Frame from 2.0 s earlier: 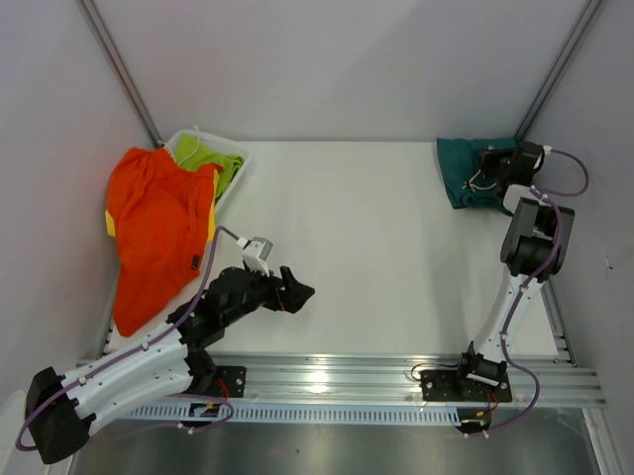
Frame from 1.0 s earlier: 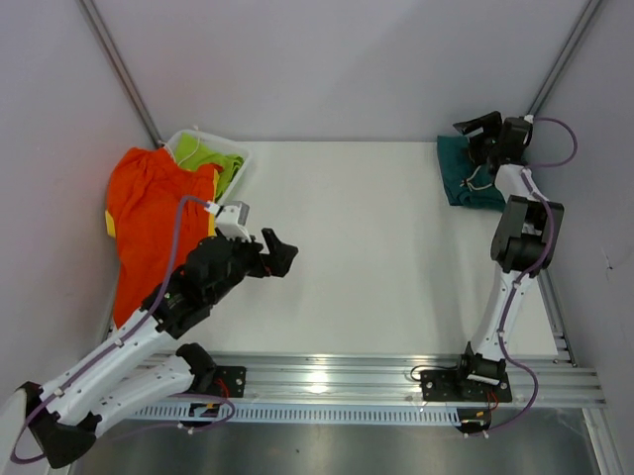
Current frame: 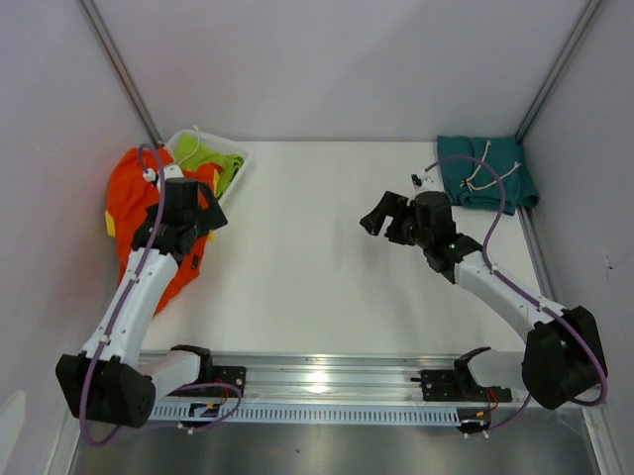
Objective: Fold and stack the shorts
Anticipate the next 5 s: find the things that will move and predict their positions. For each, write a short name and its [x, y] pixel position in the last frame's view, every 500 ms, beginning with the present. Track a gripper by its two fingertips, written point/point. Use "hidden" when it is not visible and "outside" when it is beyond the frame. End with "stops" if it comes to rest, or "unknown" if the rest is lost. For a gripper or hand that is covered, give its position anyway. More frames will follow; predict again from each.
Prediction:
orange shorts: [158, 228] [158, 228] [159, 228] [165, 202] [202, 185] [264, 181] [332, 188] [331, 184] [312, 242] [306, 247] [307, 263]
robot's left gripper: [181, 232]/[215, 217] [180, 233]/[207, 219] [198, 228]/[201, 226] [176, 180]/[176, 180] [127, 44]/[127, 44] [234, 40]/[234, 40] [322, 36]/[322, 36] [317, 167]/[317, 167] [271, 258]/[295, 263] [233, 250]/[267, 242] [224, 255]/[257, 245]
robot's right gripper: [363, 221]/[387, 227] [364, 237]/[388, 242] [363, 240]/[386, 245] [364, 240]/[387, 245] [364, 240]/[387, 245] [376, 238]/[398, 244] [402, 232]/[423, 243] [407, 231]/[428, 243] [397, 239]/[418, 250] [312, 240]/[335, 236] [320, 321]/[320, 321]

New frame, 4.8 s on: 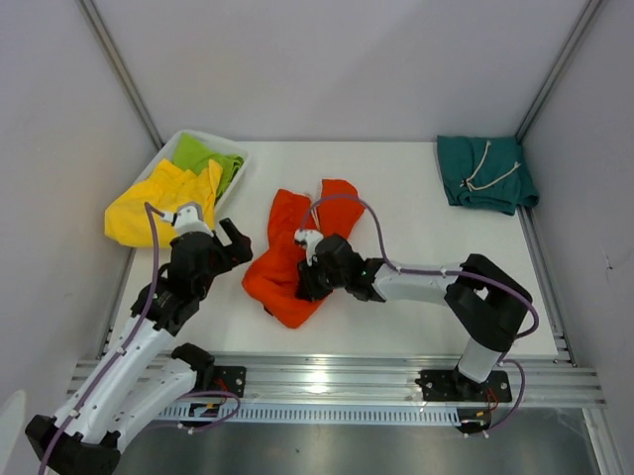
orange shorts: [302, 253] [312, 273] [313, 273] [297, 267] [252, 251] [235, 241] [233, 232] [228, 222] [227, 218] [230, 222] [239, 228]
robot's left gripper: [216, 252]/[248, 240] [254, 263]/[283, 259] [273, 284]/[298, 285] [283, 284]/[283, 284] [181, 209]/[181, 209] [172, 189]/[172, 189] [177, 175]/[177, 175] [170, 164]/[170, 164] [174, 157]/[174, 157] [168, 158]/[168, 158] [179, 163]/[179, 163]
robot's right gripper: [298, 293]/[301, 291] [331, 316]/[335, 313] [336, 304]/[340, 302] [345, 288]/[348, 287] [343, 275]/[358, 276] [294, 298]/[309, 289] [266, 303]/[283, 288] [249, 297]/[262, 285] [241, 302]/[250, 293] [266, 302]/[266, 302] [293, 280]/[293, 280]

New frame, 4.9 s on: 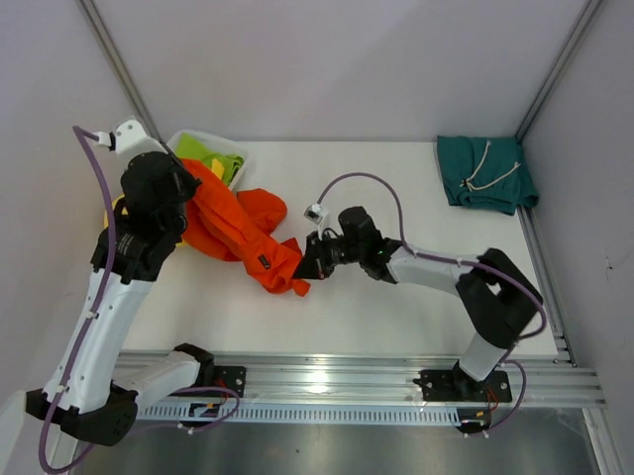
orange shorts: [238, 227] [249, 238] [245, 223] [242, 213] [241, 212] [240, 211] [239, 211] [242, 210] [246, 210] [228, 211] [187, 229]
robot's left gripper: [177, 162]/[177, 162] [191, 168]/[191, 168] [185, 138]/[185, 138] [189, 140]/[189, 140] [189, 141]/[189, 141] [190, 142]/[190, 142] [190, 142]/[190, 142] [192, 131]/[192, 131] [197, 117]/[197, 117] [169, 58]/[169, 58] [85, 84]/[85, 84]
robot's right gripper: [292, 276]/[292, 276] [320, 299]/[320, 299] [306, 302]/[323, 290] [299, 298]/[317, 289] [292, 294]/[310, 286] [291, 289]/[304, 284] [295, 280]/[295, 280] [307, 314]/[307, 314] [327, 326]/[327, 326] [344, 274]/[344, 274] [349, 332]/[349, 332]

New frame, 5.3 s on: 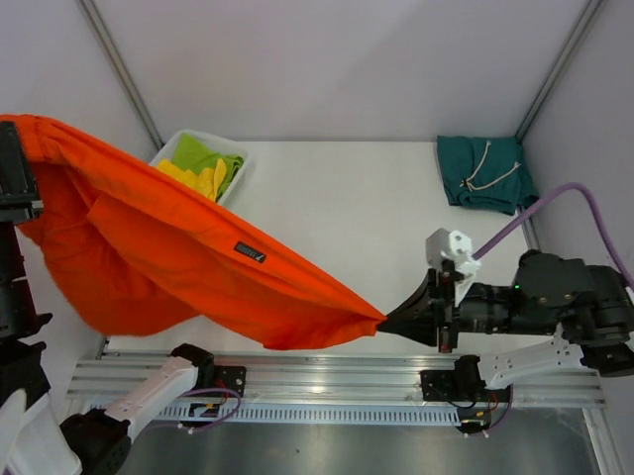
orange shorts: [163, 239] [252, 235] [307, 225] [299, 217] [264, 199] [264, 204] [286, 178] [246, 246] [295, 221] [314, 214] [330, 214]
robot's left gripper: [8, 115]/[8, 115] [223, 103]/[223, 103] [301, 126]/[301, 126] [301, 115]/[301, 115] [154, 87]/[154, 87] [298, 104]/[298, 104] [172, 93]/[172, 93] [164, 107]/[164, 107] [296, 113]/[296, 113] [349, 125]/[349, 125] [376, 131]/[376, 131]
robot's right gripper: [377, 322]/[377, 322] [392, 269]/[392, 269] [425, 259]/[425, 259] [394, 263]/[394, 263] [388, 296]/[388, 296] [370, 260]/[370, 260] [388, 282]/[388, 282] [407, 297]/[407, 297] [380, 276]/[380, 276] [384, 290]/[384, 290] [370, 298]/[370, 298]

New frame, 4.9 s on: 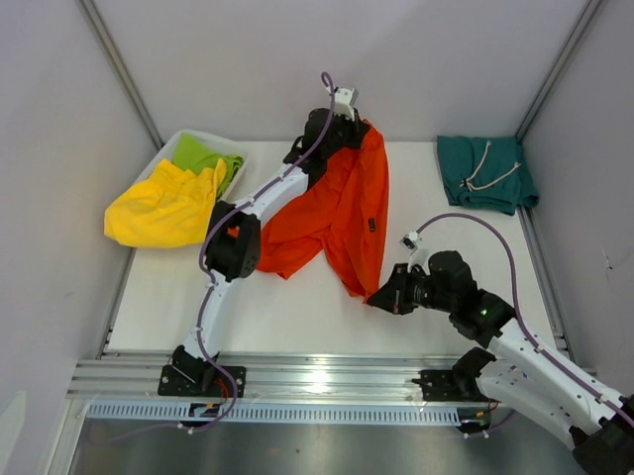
orange shorts: [326, 211] [337, 219] [345, 226] [347, 227] [347, 227] [347, 227] [347, 227] [349, 229] [353, 233] [356, 235] [355, 239]
robot's left gripper: [369, 127]/[369, 127] [383, 147]/[383, 147] [377, 140]/[399, 149] [361, 121]/[390, 128] [279, 131]/[310, 131] [283, 165]/[311, 165] [282, 165]/[308, 163] [291, 171]/[310, 168] [298, 179]/[314, 175] [303, 188]/[307, 186] [306, 176]/[306, 176]
robot's right gripper: [369, 299]/[369, 299] [391, 299]/[391, 299] [424, 307]/[442, 318] [406, 280]/[431, 292] [325, 264]/[344, 265] [281, 279]/[299, 273] [287, 271]/[302, 265] [301, 268]/[301, 268] [330, 285]/[330, 285] [329, 286]/[329, 286] [337, 303]/[337, 303]

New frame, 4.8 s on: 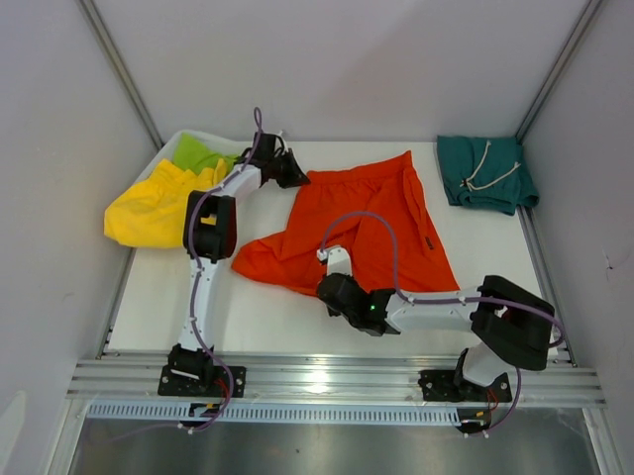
orange shorts: [358, 237] [348, 245] [336, 249] [334, 250] [334, 250] [334, 250] [334, 250] [335, 249] [335, 247] [332, 244] [331, 243]
lime green shorts: [206, 164] [201, 164] [192, 165] stops
white plastic basket: [190, 182] [186, 182] [179, 184] stops
robot's left gripper: [309, 183]/[309, 183] [291, 168]/[291, 168] [279, 174]/[279, 174] [275, 174]/[278, 172] [273, 161]/[296, 151] [321, 178]/[345, 174] [327, 194]/[349, 188] [331, 193]/[352, 186] [332, 188]/[353, 181] [326, 186]/[346, 179] [316, 189]/[338, 182]
robot's right gripper: [330, 294]/[330, 294] [357, 319]/[357, 319] [358, 333]/[358, 333] [336, 345]/[350, 335] [361, 312]/[380, 310] [355, 306]/[372, 300] [357, 308]/[367, 301] [362, 303]/[362, 303] [364, 301]/[364, 301] [363, 307]/[381, 296] [361, 303]/[377, 298]

